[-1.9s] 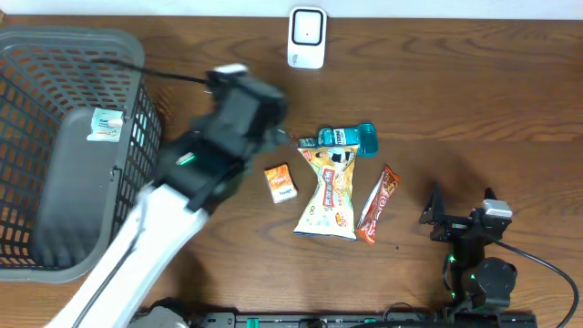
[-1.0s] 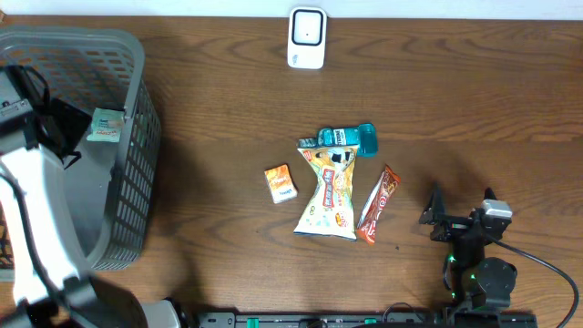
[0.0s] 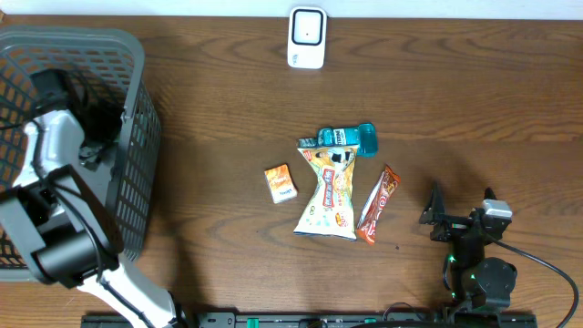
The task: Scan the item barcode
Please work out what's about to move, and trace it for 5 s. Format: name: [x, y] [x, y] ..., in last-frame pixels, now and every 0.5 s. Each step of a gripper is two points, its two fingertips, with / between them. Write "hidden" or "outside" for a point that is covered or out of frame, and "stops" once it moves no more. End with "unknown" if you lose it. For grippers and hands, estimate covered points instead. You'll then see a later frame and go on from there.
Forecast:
light teal wipes packet: hidden hidden hidden [106, 132] [226, 118] [346, 104] [396, 150] [394, 163] [397, 162] [400, 161] [404, 160]
robot's left gripper: [101, 150]/[124, 118] [117, 140]/[119, 138] [69, 152]/[70, 150] [63, 129]/[65, 126] [197, 115]/[199, 114] [346, 116]/[349, 117] [392, 155]/[394, 155] [388, 156]/[397, 158] [382, 161]/[391, 164] [352, 157]/[367, 159] [356, 88]/[403, 116]

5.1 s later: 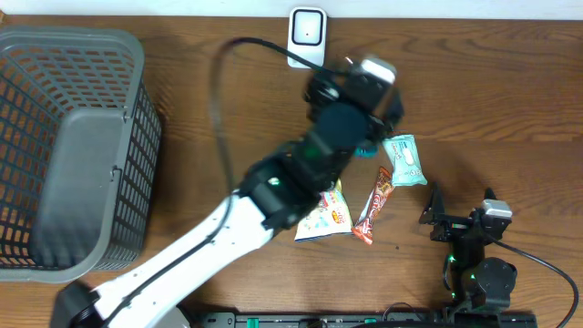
robot's left gripper: [336, 56]/[390, 83] [257, 12]/[300, 46] [244, 24]/[290, 61] [175, 60]/[240, 92] [132, 131]/[214, 166] [50, 200]/[144, 218] [87, 206]/[174, 240] [90, 206]/[175, 239] [93, 205]/[178, 239] [63, 206]/[153, 229] [27, 212]/[120, 224]
robot's right gripper: [436, 182]/[484, 189] [436, 182]/[484, 189] [436, 182]/[484, 189] [436, 182]/[484, 189] [430, 182]/[473, 188] [428, 179]/[430, 193] [434, 177]/[438, 193] [426, 180]/[432, 200] [414, 179]/[415, 209] [392, 135]/[431, 155] [384, 158]/[425, 154]

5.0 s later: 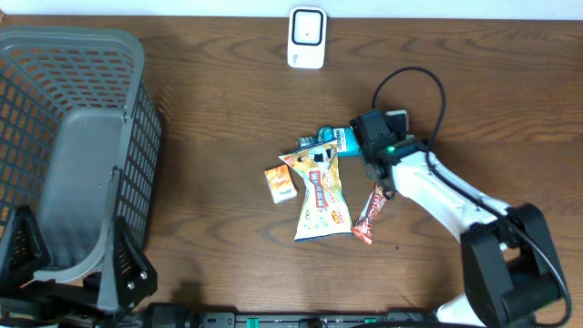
light teal wipes packet: [404, 160] [401, 162] [385, 161] [351, 151] [341, 144] [340, 139] [342, 139] [346, 131] [346, 112] [333, 76] [316, 41]
robot's left gripper: [27, 212]/[120, 224] [24, 220]/[117, 231] [16, 247]/[112, 259] [3, 285]/[104, 288] [29, 258]/[122, 261] [143, 185]/[201, 201] [173, 184]/[219, 197] [182, 198]/[224, 207] [188, 217]/[228, 221] [192, 229]/[231, 232] [192, 229]/[231, 232]
robot's right gripper: [384, 158]/[425, 154] [397, 165]/[411, 162] [382, 158]/[382, 158] [348, 156]/[348, 156] [341, 146]/[341, 146] [340, 139]/[340, 139] [341, 141]/[341, 141] [343, 133]/[343, 133] [345, 117]/[345, 117] [325, 82]/[325, 82] [313, 38]/[313, 38]

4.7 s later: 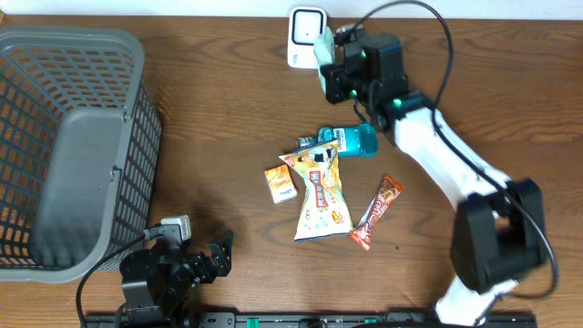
light teal wipes packet: [325, 58] [307, 26] [335, 12] [416, 19] [538, 58] [554, 99] [571, 137] [578, 179] [578, 194] stops
robot's right gripper: [323, 65]/[323, 65] [306, 17]/[306, 17] [309, 24]/[309, 24] [405, 24]/[405, 24] [529, 67]/[529, 67] [565, 105]/[565, 105] outside outside outside [430, 84]/[450, 109] [311, 141]/[352, 138]

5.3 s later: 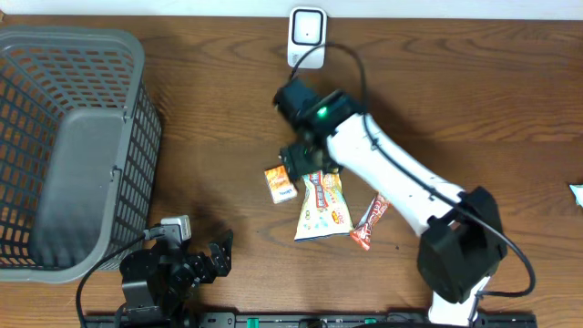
yellow and white snack bag: [320, 191] [321, 192] [324, 193] [306, 189] [298, 179] [302, 180] [308, 181] [310, 161] [306, 109] [300, 63] [295, 26]
robot's right gripper: [297, 173]/[336, 161] [302, 193]/[331, 185] [328, 192]/[329, 192] [295, 196]/[295, 196] [285, 182]/[285, 182] [285, 182]/[285, 182] [289, 176]/[289, 176] [316, 166]/[316, 166] [312, 103]/[312, 103] [295, 60]/[295, 60] outside

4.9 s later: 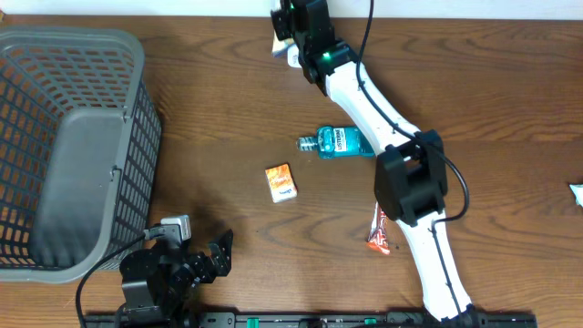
yellow and white snack bag: [292, 25] [307, 29] [311, 36] [436, 65] [528, 119] [560, 155] stops
robot's right gripper: outside [297, 8]/[298, 7] [315, 23]/[315, 23] [445, 54]/[445, 54] [554, 115]/[554, 115] [573, 130]/outside [577, 45]/outside [398, 54]/[445, 50] [333, 143]/[353, 107] [312, 156]/[323, 120] [310, 151]/[316, 128]

